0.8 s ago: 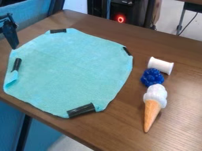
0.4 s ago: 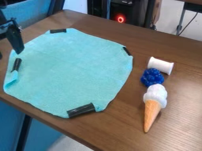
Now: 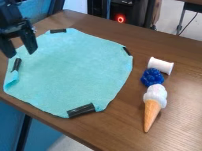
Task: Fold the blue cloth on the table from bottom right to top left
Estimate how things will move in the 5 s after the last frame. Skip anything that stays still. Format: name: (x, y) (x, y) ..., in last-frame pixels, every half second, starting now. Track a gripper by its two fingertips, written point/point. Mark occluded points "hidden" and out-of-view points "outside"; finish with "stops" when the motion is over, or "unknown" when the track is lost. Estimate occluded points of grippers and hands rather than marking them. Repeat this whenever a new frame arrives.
light blue cloth with black tape: (68, 71) (68, 71) (68, 71) (67, 71) (67, 70) (66, 70) (66, 68) (66, 66) (65, 62) (64, 55) (64, 50)
black robot gripper: (32, 53)/(11, 57) (50, 67)/(42, 76) (68, 81)/(72, 94) (81, 93)/(94, 109) (77, 100)/(85, 111) (73, 107)/(75, 112) (69, 92)/(70, 96) (59, 69)/(61, 72) (54, 49)/(55, 52) (51, 35)/(52, 38) (51, 27)/(52, 30)

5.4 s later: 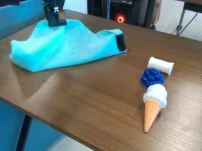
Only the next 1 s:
black robot gripper: (53, 24)/(54, 27) (51, 18)/(51, 21) (50, 26)/(54, 29)

